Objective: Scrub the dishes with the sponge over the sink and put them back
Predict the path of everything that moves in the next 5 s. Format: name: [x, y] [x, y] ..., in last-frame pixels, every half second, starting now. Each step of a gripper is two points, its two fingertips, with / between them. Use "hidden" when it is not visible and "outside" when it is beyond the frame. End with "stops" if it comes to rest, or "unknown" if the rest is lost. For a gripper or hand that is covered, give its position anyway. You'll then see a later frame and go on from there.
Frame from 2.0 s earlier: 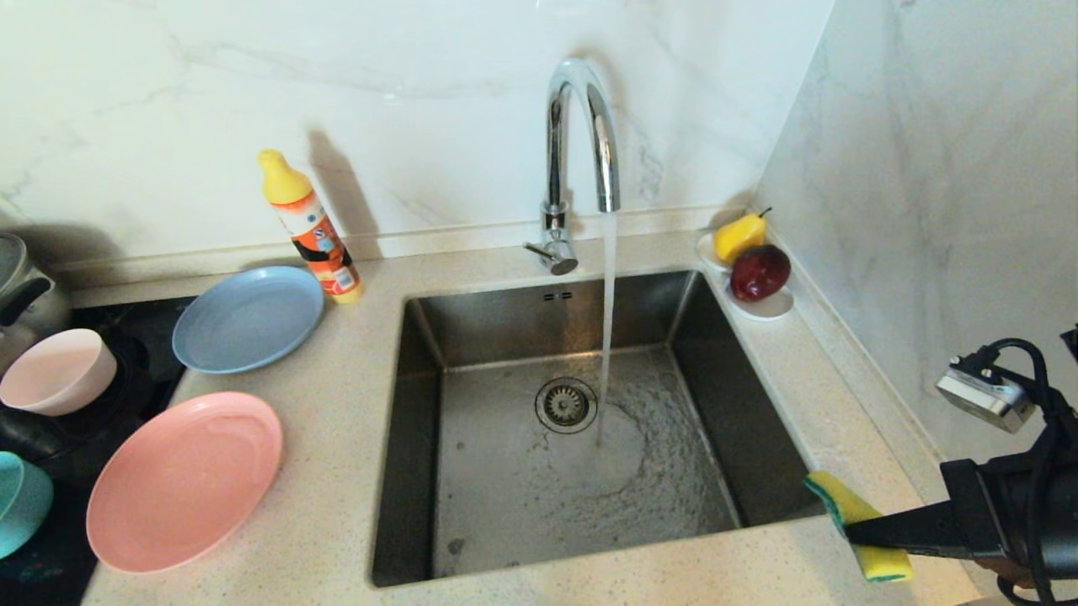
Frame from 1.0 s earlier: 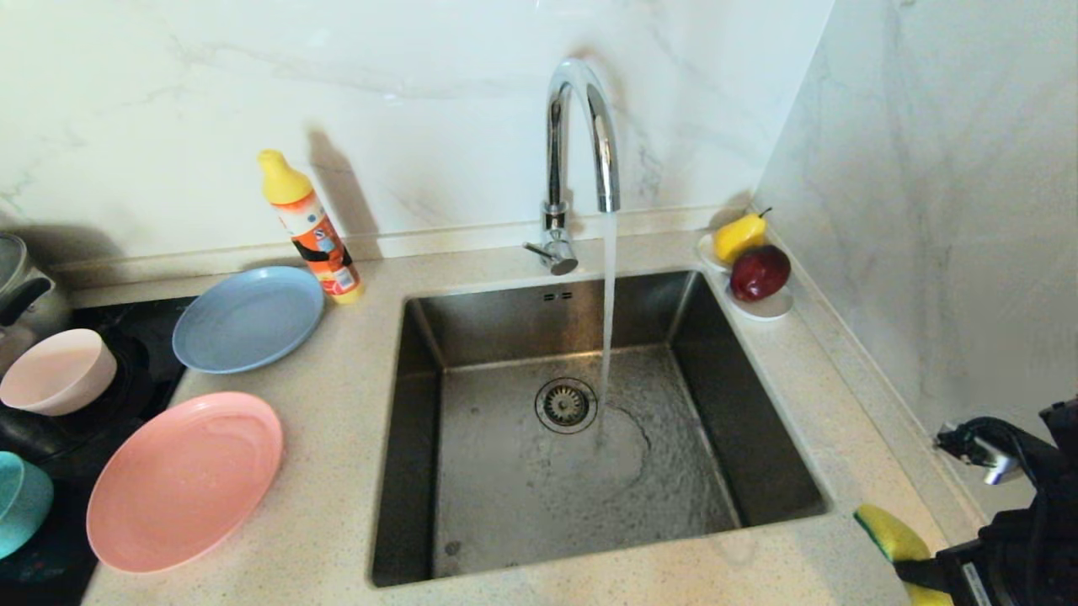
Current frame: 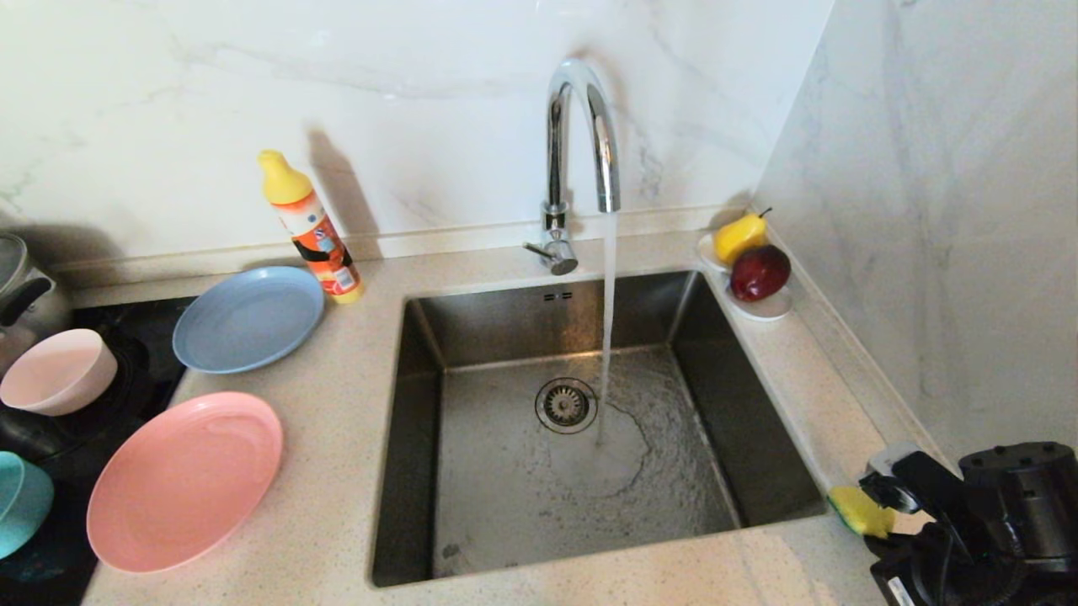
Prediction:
yellow-green sponge: [871, 535] [852, 504] [850, 481] [852, 471] [853, 463] [858, 461] [863, 460] [865, 462] [862, 462] [856, 459] [853, 456]
robot's right gripper: [875, 541]/[876, 540] [853, 509]/[854, 509] [860, 482]/[861, 482] [857, 479]/[858, 479] [859, 469]/[860, 469] [839, 473]/[880, 458] [824, 477]/[892, 458] [812, 478]/[893, 472] [802, 473]/[887, 475] [789, 470]/[873, 474] [771, 465]/[854, 470]

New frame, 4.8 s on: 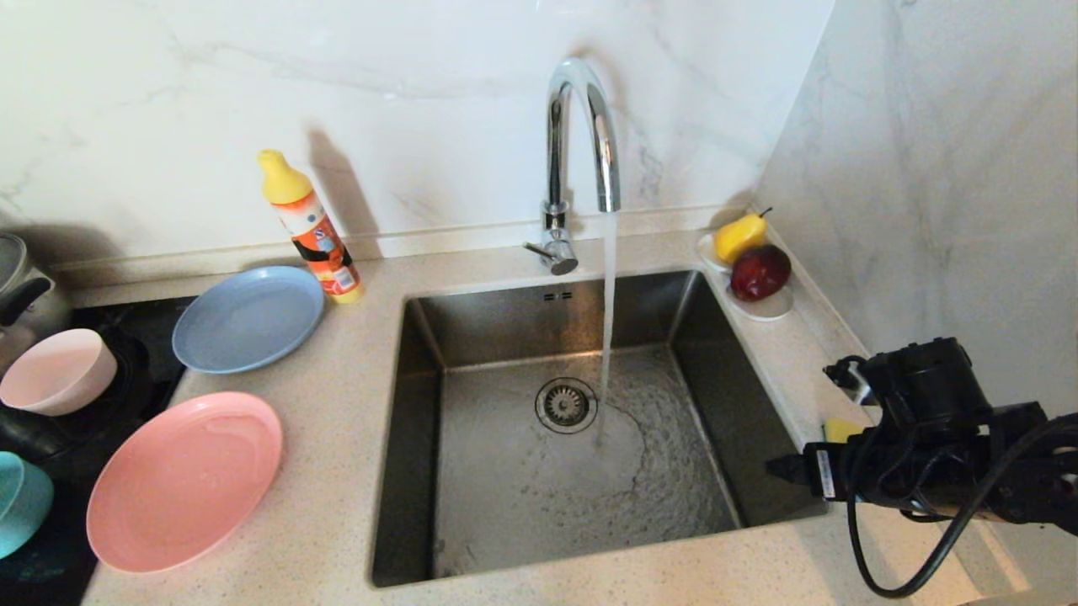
robot's right gripper: [775, 467]/[858, 472] [778, 460]/[862, 465] [790, 449]/[877, 453] [789, 465]/[877, 467] [787, 452]/[876, 456] [814, 421]/[882, 420] [927, 428]/[928, 427] outside outside stops

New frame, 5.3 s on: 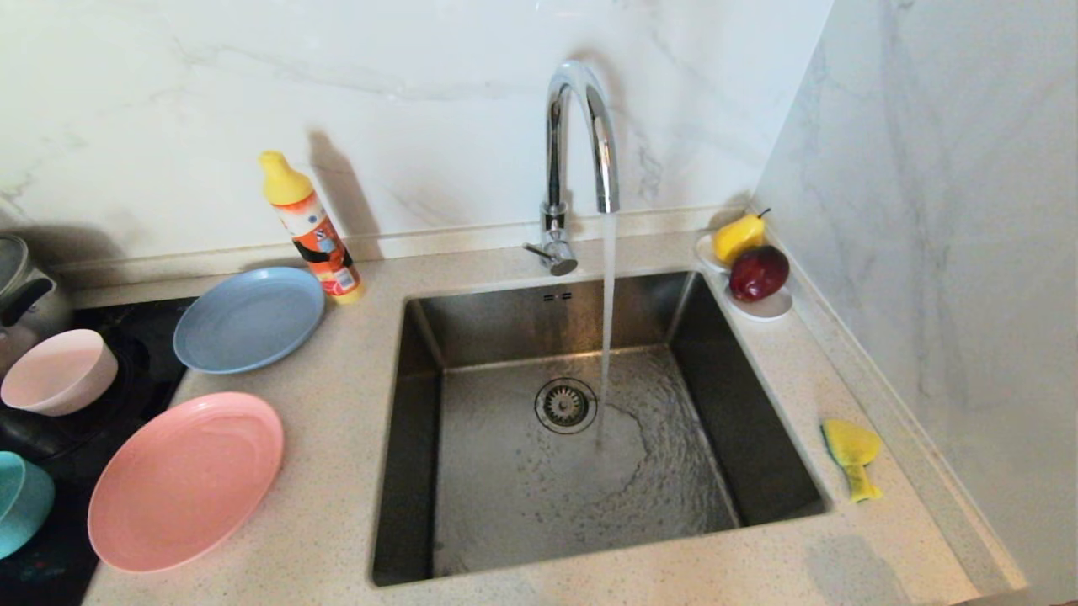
robot's left gripper: outside outside outside [129, 304]/[129, 305] [397, 259]/[397, 259] [495, 291]/[495, 291] [520, 289]/[521, 289] [542, 271]/[543, 271] [546, 249]/[546, 249] [542, 238]/[543, 238] [534, 236]/[534, 236]

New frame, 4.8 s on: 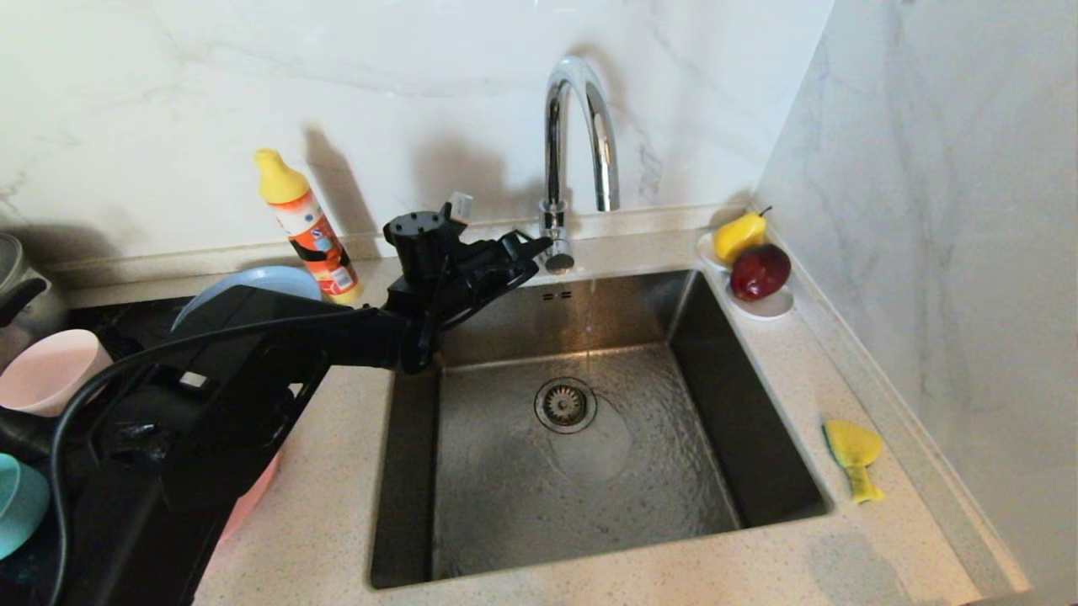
robot's left gripper: [538, 239]/[538, 239] [527, 248]/[527, 248] [478, 232]/[478, 231] [245, 266]/[246, 266] outside outside [1, 219]/[3, 219] [89, 331]/[90, 330] [103, 382]/[137, 361] [110, 404]/[171, 361] [123, 408]/[188, 354]

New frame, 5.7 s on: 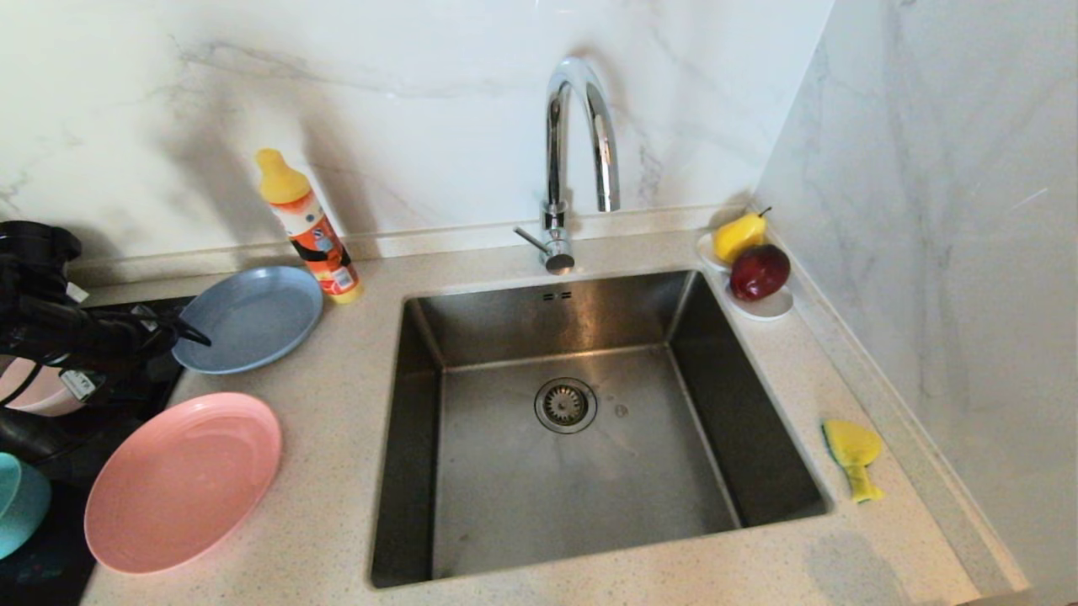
blue plate: [248, 320] [248, 320] [239, 324] [216, 322] [195, 317] [159, 376] [145, 428] [159, 447] [173, 454] [178, 472] [183, 474]
robot's left gripper: [140, 398]/[204, 342] [154, 385]/[196, 347] [166, 368]/[167, 368] [137, 350]/[138, 349] [109, 346]/[111, 345] [47, 394]/[49, 393] [29, 462]/[31, 461] [48, 487]/[50, 486] [74, 508]/[76, 507] [79, 525]/[80, 525] [52, 535]/[93, 504]

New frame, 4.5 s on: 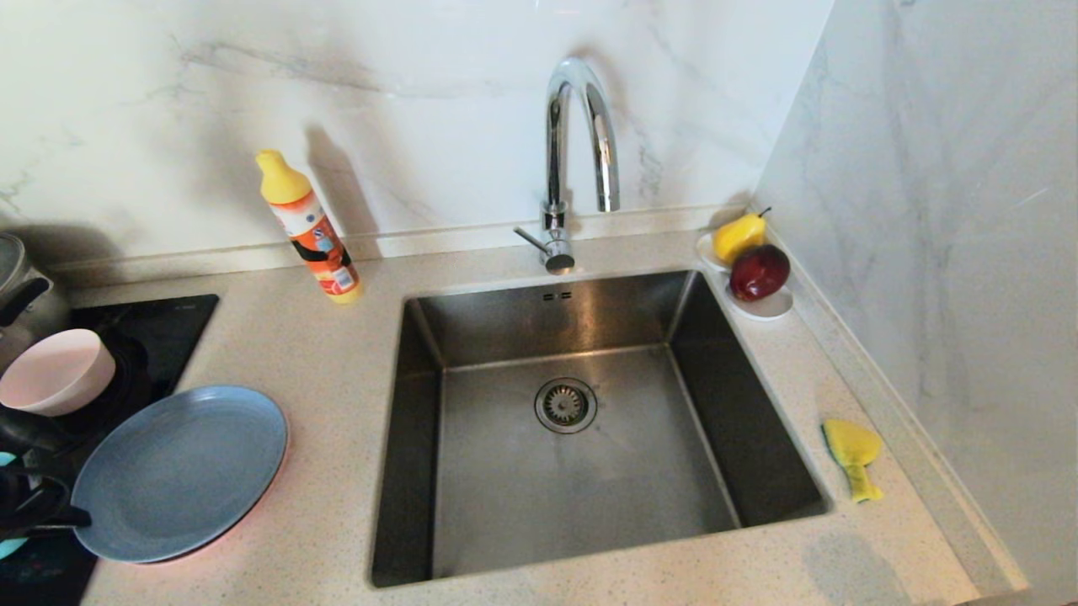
light pink bowl: [59, 372] [59, 372] [59, 372] [59, 372] [59, 372] [59, 372] [59, 372] [57, 375] [55, 379] [65, 376] [81, 369]
robot's left gripper: [79, 526]/[80, 525] [50, 536]/[95, 502] [24, 487]/[76, 445] outside outside/[29, 366] [7, 392]/[81, 356] [41, 390]/[118, 354] [59, 392]/[131, 359] [97, 374]/[107, 370] [102, 356]/[103, 356] [100, 321]/[101, 320]

